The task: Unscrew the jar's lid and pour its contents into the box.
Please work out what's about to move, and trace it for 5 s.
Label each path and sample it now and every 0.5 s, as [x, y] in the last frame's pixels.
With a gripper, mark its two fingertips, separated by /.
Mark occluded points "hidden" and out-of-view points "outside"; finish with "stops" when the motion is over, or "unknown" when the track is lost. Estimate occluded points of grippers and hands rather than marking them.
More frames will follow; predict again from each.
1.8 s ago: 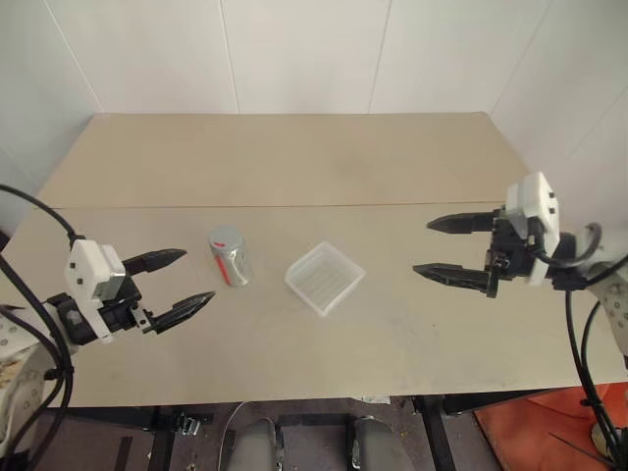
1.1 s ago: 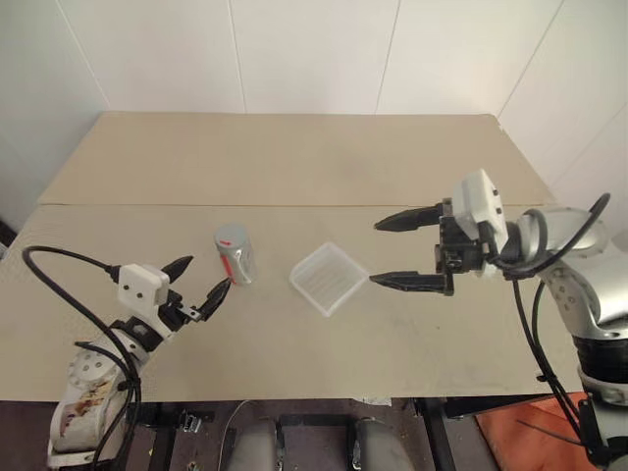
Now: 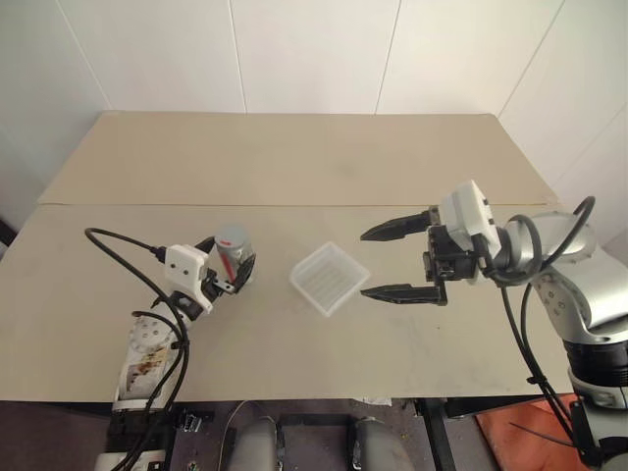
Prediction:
silver jar with red stripe: [234, 259] [236, 258] [238, 237] [271, 224] [283, 223] [286, 229] [283, 246] [265, 235] [268, 231] [276, 230] [255, 232]
grey lid with red mark: [231, 238] [233, 238] [234, 214] [267, 194] [280, 192] [285, 199] [278, 214] [258, 202] [263, 199] [273, 198] [250, 201]
left gripper: [217, 236]/[256, 254] [223, 236]/[260, 247] [244, 218]/[264, 233] [289, 205]/[298, 226] [304, 205]/[311, 230] [306, 213]/[313, 239] [305, 232]/[310, 261] [285, 217]/[293, 244] [289, 213]/[295, 239] [297, 213]/[300, 239] [284, 214]/[283, 241]
right gripper: [360, 238]/[360, 291] [359, 235]/[358, 290] [336, 189]/[323, 239] [293, 163]/[269, 201] [279, 166]/[255, 200] [270, 180]/[259, 211] [243, 191]/[265, 242] [274, 167]/[268, 213] [270, 167]/[251, 209] [256, 173]/[234, 214] [328, 161]/[307, 193]

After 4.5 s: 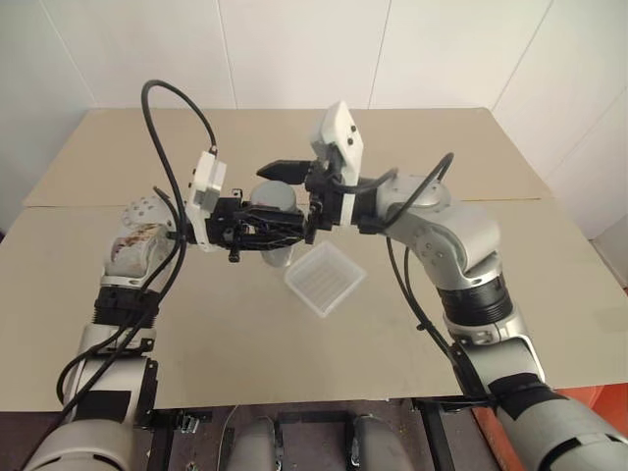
silver jar with red stripe: [276, 230] [255, 232] [265, 231] [272, 230] [263, 229] [265, 231] [269, 231] stops
grey lid with red mark: [273, 198] [250, 201] [261, 200] [269, 198] [258, 197] [260, 199] stops
left gripper: [297, 213]/[300, 239] [284, 214]/[283, 241] [289, 213]/[291, 240] [292, 211]/[298, 237] [287, 211]/[290, 236] [288, 212]/[293, 238] stops
right gripper: [256, 173]/[234, 214] [328, 161]/[307, 193] [282, 159]/[258, 199] [250, 159]/[224, 204] [296, 157]/[272, 196] [289, 153]/[265, 194] [263, 160]/[240, 206] [271, 171]/[250, 216] [303, 173]/[283, 215] [288, 171]/[268, 216] [262, 175]/[245, 219]

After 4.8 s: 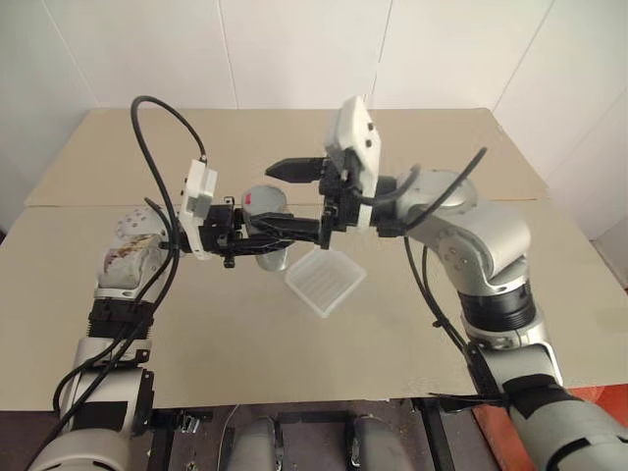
silver jar with red stripe: [269, 234] [269, 234] [269, 234] [272, 224] [277, 211] [308, 203] [330, 213] [294, 190] [256, 207] [250, 237] [251, 243]
grey lid with red mark: [264, 202] [264, 202] [264, 202] [325, 232] [402, 270] [422, 282] [427, 284] [423, 282] stops
left gripper: [290, 215]/[295, 241] [291, 215]/[296, 241] [291, 215]/[296, 241] [288, 205]/[298, 233] [283, 194]/[301, 222] [319, 200]/[329, 189] [350, 215]/[356, 218] [295, 185]/[317, 195] [244, 193]/[279, 204] [238, 223]/[273, 238] [208, 241]/[240, 272]
right gripper: [265, 173]/[247, 220] [259, 178]/[242, 217] [252, 183]/[237, 214] [317, 214]/[297, 240] [399, 253]/[374, 274] [387, 241]/[374, 270] [377, 242]/[366, 274] [374, 235]/[362, 271] [374, 223]/[359, 259] [372, 221]/[355, 256] [388, 225]/[371, 260]

